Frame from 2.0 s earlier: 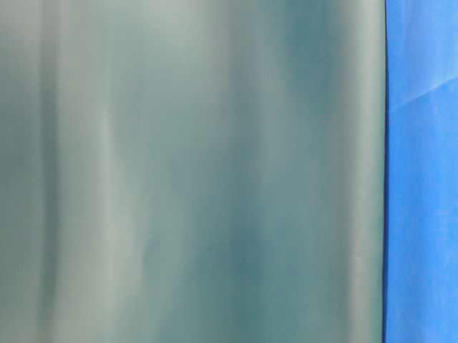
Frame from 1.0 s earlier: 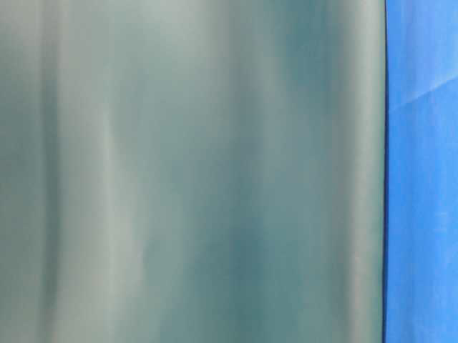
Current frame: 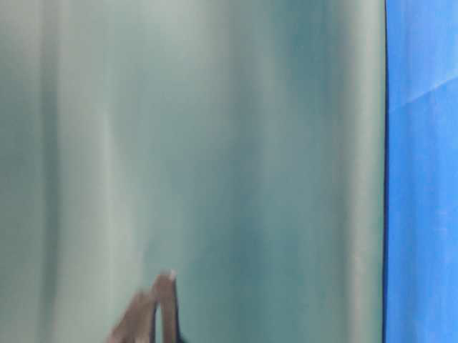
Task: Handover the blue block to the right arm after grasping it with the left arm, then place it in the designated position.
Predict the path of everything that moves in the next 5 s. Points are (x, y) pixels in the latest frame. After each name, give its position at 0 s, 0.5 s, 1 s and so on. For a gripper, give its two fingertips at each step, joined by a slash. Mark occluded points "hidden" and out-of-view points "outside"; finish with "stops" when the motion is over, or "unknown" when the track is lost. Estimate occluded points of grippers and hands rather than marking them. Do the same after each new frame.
left gripper: (145, 292)/(167, 274) (145, 143)/(165, 148) (182, 111)/(198, 124) (295, 116)/(293, 132) (298, 117)/(295, 133) (301, 118)/(297, 133) (326, 123)/(319, 137) (372, 131)/(360, 143) outside outside outside

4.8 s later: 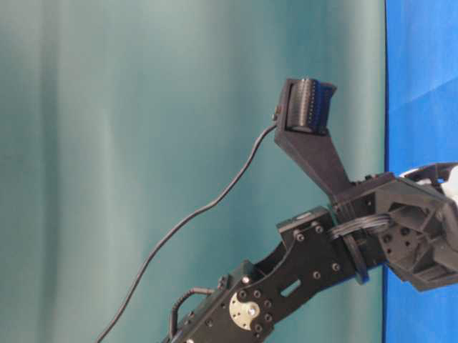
blue block: hidden hidden (364, 194) (243, 197) (204, 202) (200, 200) (198, 200) (196, 202) (193, 202) (176, 207) (159, 212)
left gripper: outside outside (403, 186)/(387, 199) (276, 187)/(270, 199) (236, 192)/(233, 203) (232, 190)/(229, 202) (229, 189)/(227, 201) (227, 191)/(225, 202) (223, 191)/(223, 201) (196, 190)/(204, 197) (170, 189)/(185, 192)

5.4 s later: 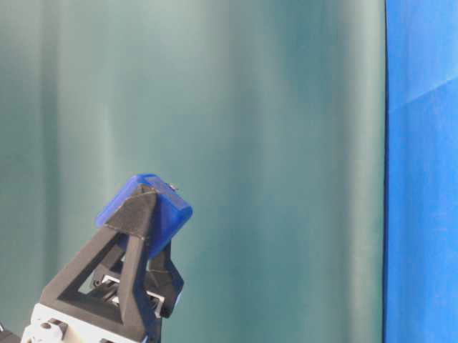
blue block: (145, 217) (143, 216) (142, 216) (142, 216) (142, 216) (142, 216) (142, 218) (140, 218) (141, 219) (141, 219) (137, 206)
left gripper: (147, 188)/(169, 188) (146, 187)/(168, 188) (145, 187)/(167, 187) (145, 186)/(166, 187) (145, 186)/(166, 187) (145, 186)/(166, 187) (145, 186)/(166, 187) (145, 186)/(166, 187) (145, 186)/(166, 187) (134, 185)/(165, 186) (126, 185)/(163, 186)
right gripper: outside outside outside outside (140, 9)/(211, 0) (112, 107)/(188, 90) (109, 229)/(195, 212) (109, 247)/(193, 239) (112, 250)/(195, 241) (112, 250)/(195, 241) (111, 239)/(191, 228)

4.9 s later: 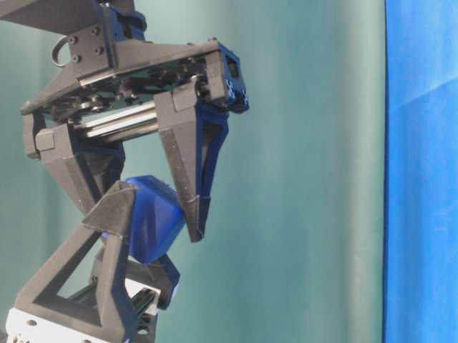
blue block: (142, 219) (119, 154) (100, 46) (99, 34) (99, 35) (94, 29) (97, 28) (117, 22) (152, 11) (180, 3) (184, 8)
left gripper: (126, 184)/(164, 186) (127, 193)/(158, 188) (130, 244)/(160, 229) (127, 269)/(157, 249) (126, 270)/(157, 250) (125, 271)/(157, 250) stops
right gripper: (113, 250)/(195, 241) (100, 191)/(175, 175) (84, 92)/(153, 70) (87, 79)/(152, 54) (102, 78)/(142, 50) (114, 64)/(113, 37) (119, 62)/(114, 35) (139, 54)/(134, 27) (175, 40)/(169, 12) (204, 29)/(198, 1) (208, 34)/(205, 6)

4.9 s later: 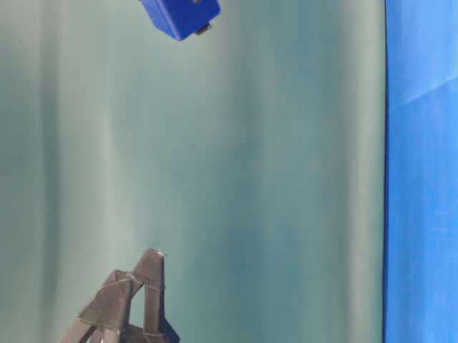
blue block: (180, 3) (203, 31) (276, 87) (377, 145) (455, 183) (456, 191) hidden hidden hidden hidden hidden
right gripper: (203, 30)/(198, 1) (228, 52)/(235, 27) (295, 106)/(315, 89) (391, 160)/(409, 147) (457, 192)/(457, 182) (457, 203)/(457, 194) (457, 213)/(457, 208) (457, 216)/(457, 214) (408, 192)/(419, 184) (285, 129)/(299, 112) (206, 77)/(202, 50)

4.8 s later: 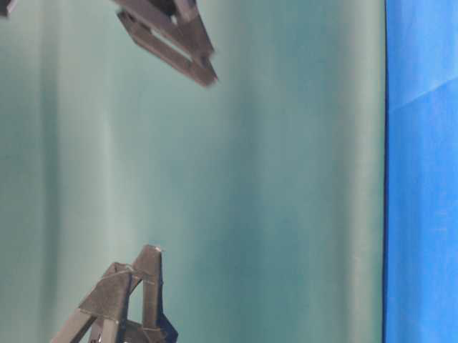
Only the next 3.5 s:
right gripper: (211, 82)/(208, 56) (199, 70)/(193, 42) (165, 52)/(156, 22) (125, 35)/(116, 6) outside outside outside outside

